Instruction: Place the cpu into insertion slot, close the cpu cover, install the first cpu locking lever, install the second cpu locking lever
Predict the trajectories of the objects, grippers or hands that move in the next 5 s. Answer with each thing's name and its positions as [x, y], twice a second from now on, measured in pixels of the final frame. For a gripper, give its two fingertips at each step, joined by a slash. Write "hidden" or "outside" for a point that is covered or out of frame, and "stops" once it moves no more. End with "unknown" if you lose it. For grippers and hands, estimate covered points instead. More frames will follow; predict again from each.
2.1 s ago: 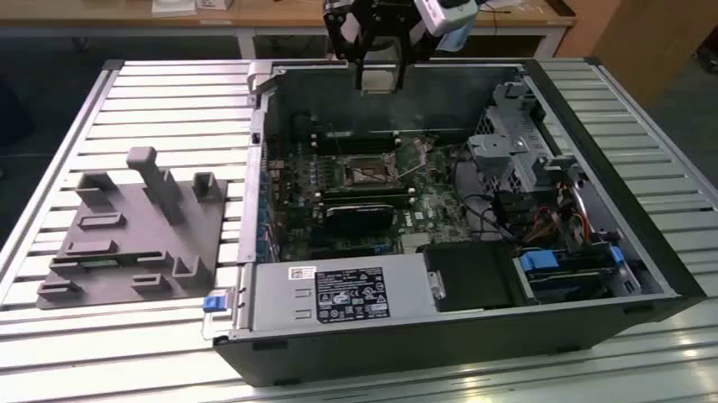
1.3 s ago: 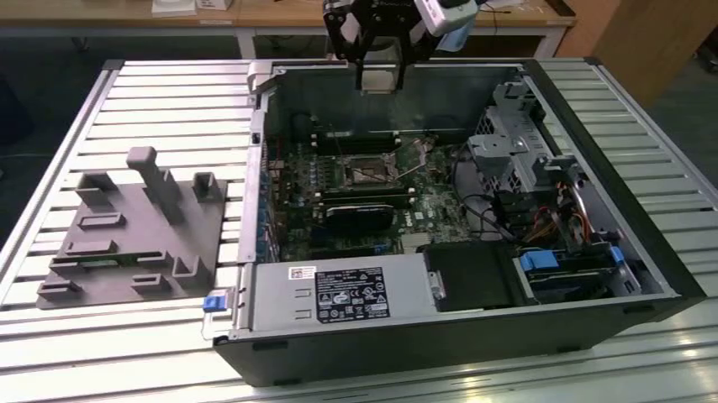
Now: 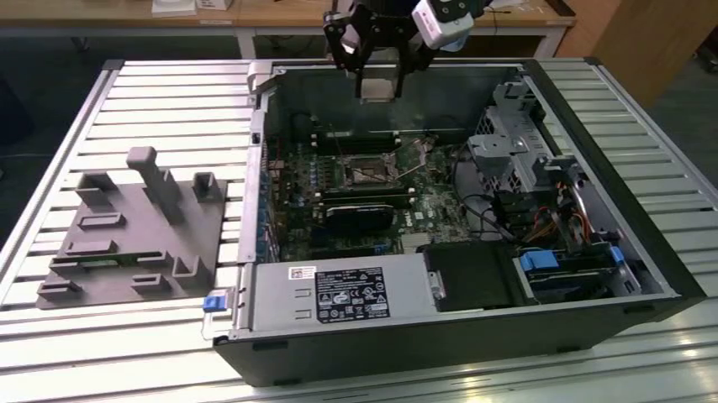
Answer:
silver cpu chip: [377, 90] [377, 94] [377, 100] [376, 105] [375, 110] [375, 115] [374, 122] [374, 127] [374, 131] [375, 135] [376, 138]
gripper: [394, 103]/[361, 103] [393, 108]/[361, 108] [392, 113]/[360, 114] [391, 118]/[360, 118] [391, 123]/[360, 123] [390, 128]/[359, 128] [389, 132]/[359, 133] [389, 137]/[359, 137] [389, 141]/[360, 141] [390, 144]/[361, 145] [391, 148]/[362, 149]

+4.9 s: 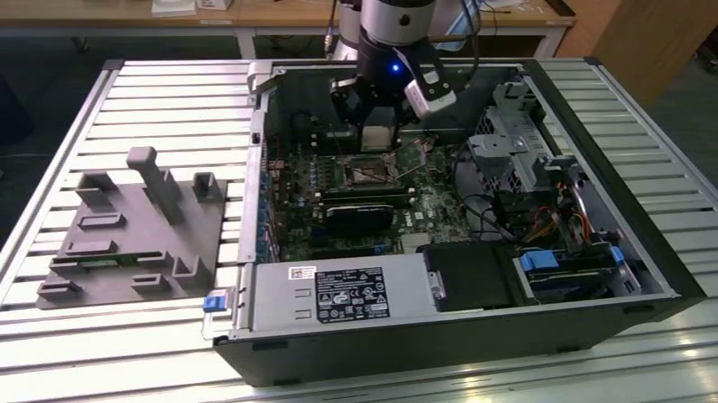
gripper: [391, 147]/[362, 148] [390, 151]/[362, 152] [390, 153]/[362, 154] [390, 154]/[362, 154] [391, 155]/[363, 153] [392, 156]/[364, 152] [393, 157]/[365, 151] stops

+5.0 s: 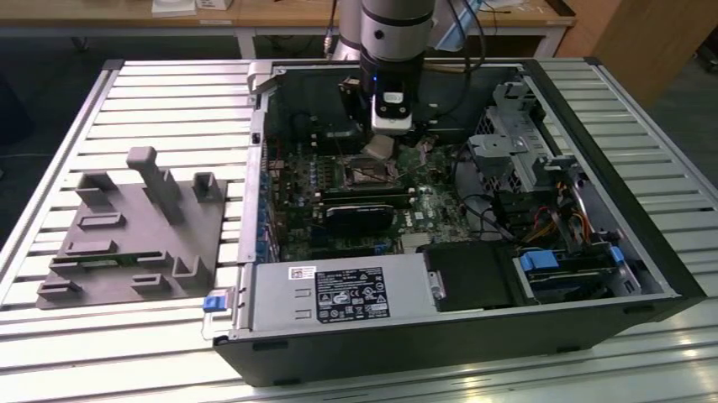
gripper: [395, 162]/[370, 150] [395, 163]/[372, 149] [395, 164]/[374, 149] [395, 166]/[375, 149] [395, 167]/[377, 149] [394, 168]/[378, 149] [394, 169]/[380, 150] [393, 171]/[382, 151] [392, 172]/[383, 152] stops

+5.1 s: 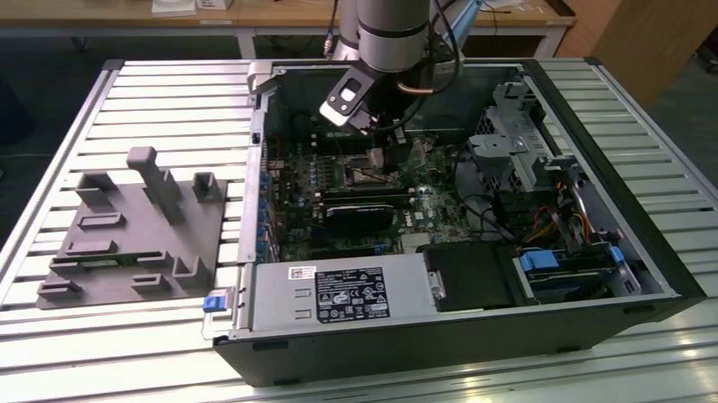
silver cpu chip: [381, 156] [379, 157] [378, 158] [377, 159] [376, 159] [375, 160] [372, 161] [371, 162] stops
gripper: [390, 177]/[382, 156] [387, 177]/[380, 156] [384, 177]/[377, 156] [383, 178]/[377, 157] [381, 178]/[376, 158] [380, 179]/[375, 158] [377, 180]/[372, 159] [375, 180]/[370, 160] stops

